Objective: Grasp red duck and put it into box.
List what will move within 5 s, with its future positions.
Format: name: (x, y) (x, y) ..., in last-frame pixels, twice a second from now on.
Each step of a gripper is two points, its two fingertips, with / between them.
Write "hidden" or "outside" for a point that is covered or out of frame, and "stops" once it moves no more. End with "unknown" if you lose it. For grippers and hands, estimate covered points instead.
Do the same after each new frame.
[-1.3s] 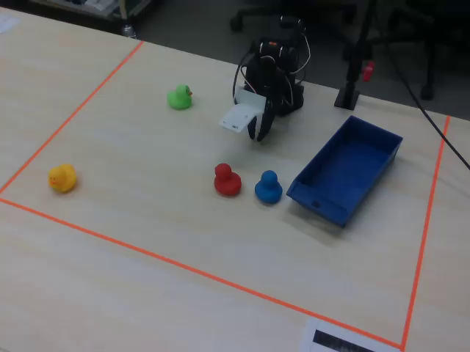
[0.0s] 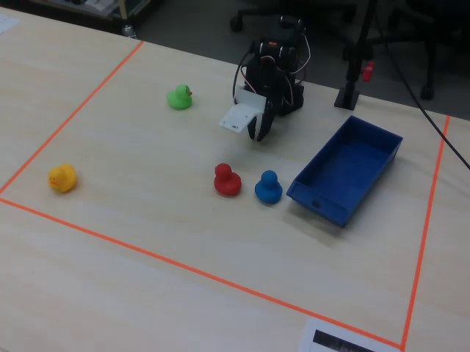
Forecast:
red rubber duck: (228, 181) (228, 181) (228, 181) (228, 181) (228, 181) (228, 181) (228, 181) (228, 181) (227, 181) (225, 179) (279, 151)
black robot gripper: (253, 139)/(258, 142) (253, 139)/(258, 142) (253, 139)/(258, 142) (252, 139)/(263, 143) (249, 140)/(264, 147) (235, 148)/(253, 157) (221, 155)/(242, 167) (211, 163)/(234, 177) (214, 170)/(237, 183) (214, 173)/(230, 185) (269, 146)/(278, 155)

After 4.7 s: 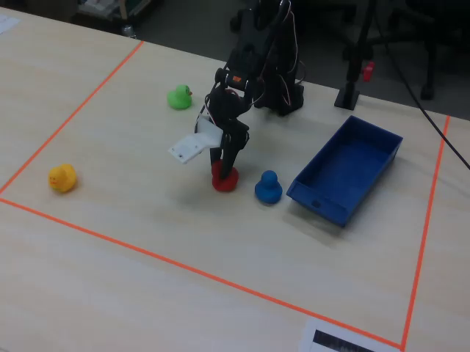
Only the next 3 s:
red rubber duck: (224, 177) (316, 133) (347, 167) (346, 168) stops
black robot gripper: (214, 172)/(222, 180) (305, 129)/(316, 138) (339, 153)/(358, 161) (300, 148)/(312, 154) (260, 143)/(266, 147) (246, 140)/(250, 142) (248, 138)/(253, 140)

